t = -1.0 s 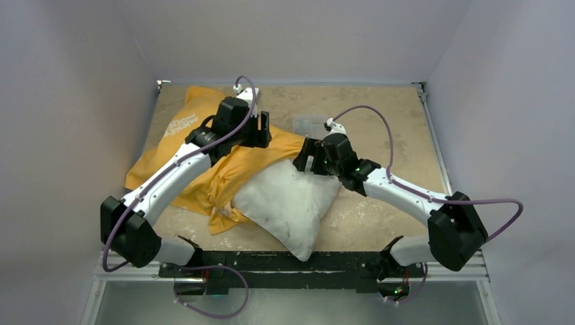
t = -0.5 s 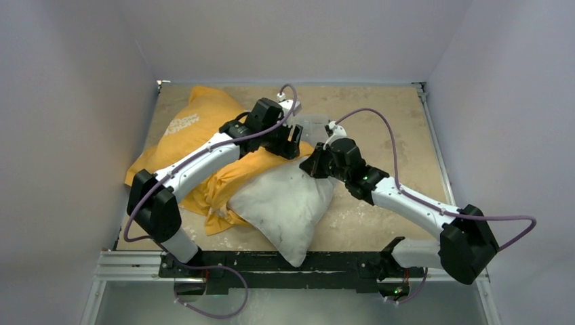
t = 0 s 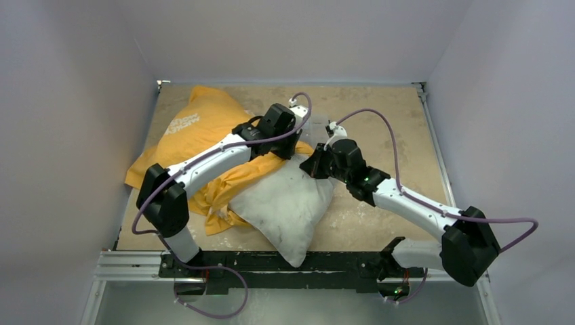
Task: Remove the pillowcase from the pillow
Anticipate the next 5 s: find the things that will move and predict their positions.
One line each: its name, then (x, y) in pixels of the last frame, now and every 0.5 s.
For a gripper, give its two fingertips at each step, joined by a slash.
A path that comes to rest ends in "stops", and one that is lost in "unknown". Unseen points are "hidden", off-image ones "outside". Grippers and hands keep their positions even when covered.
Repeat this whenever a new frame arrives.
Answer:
white pillow: (261, 185) (278, 182) (274, 172) (276, 171) (279, 171) (280, 170) (282, 165) (298, 155) (319, 154) (320, 159) (311, 170)
orange pillowcase: (207, 156) (223, 166) (208, 173) (205, 174) (208, 174) (207, 171) (208, 168) (232, 161) (239, 158) (236, 155) (232, 154)
robot's left gripper: (292, 151)/(294, 152) (260, 118)/(260, 118) (220, 116)/(220, 116) (246, 109)/(257, 110) (207, 126)/(232, 125) (208, 169)/(231, 166) (214, 179)/(234, 177) (222, 168)/(222, 168) (201, 142)/(201, 142) (199, 121)/(199, 121) (181, 130)/(199, 123)
robot's right gripper: (301, 165)/(301, 165) (317, 156)/(317, 156) (338, 151)/(338, 151) (307, 133)/(324, 133) (265, 162)/(289, 159) (268, 171)/(269, 171) (272, 156)/(272, 156) (292, 142)/(292, 142) (349, 116)/(349, 116) (358, 120)/(358, 120) (337, 116)/(358, 112)

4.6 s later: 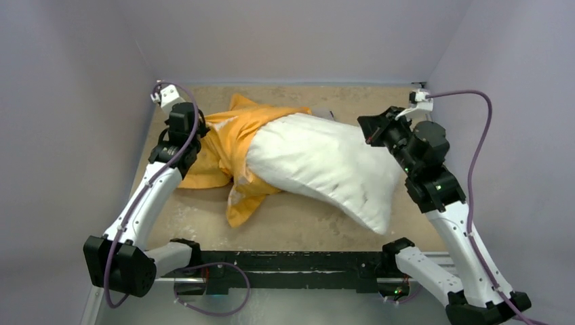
white pillow: (316, 162) (309, 173) (301, 185) (297, 189) (295, 192) (307, 189) (338, 151) (346, 163) (390, 157) (421, 151) (421, 150)
orange pillowcase: (234, 154) (232, 154) (230, 153) (232, 155) (235, 159) (228, 177) (238, 155) (241, 154) (239, 155) (238, 158) (241, 163)
robot's left gripper: (195, 123)/(197, 122) (189, 129)/(210, 121) (222, 124)/(244, 122) (247, 119)/(269, 121) (267, 122)/(276, 124) (233, 116)/(233, 116) (190, 120)/(190, 120) (196, 108)/(196, 108) (217, 103)/(217, 103) (220, 131)/(236, 134) (178, 136)/(205, 135)
robot's right gripper: (360, 116)/(360, 116) (327, 115)/(350, 112) (288, 141)/(308, 137) (285, 145)/(285, 145) (283, 145)/(283, 145) (309, 142)/(309, 142) (359, 125)/(359, 125) (364, 109)/(364, 109) (420, 93)/(420, 93) (402, 105)/(411, 125) (432, 92)/(440, 121)

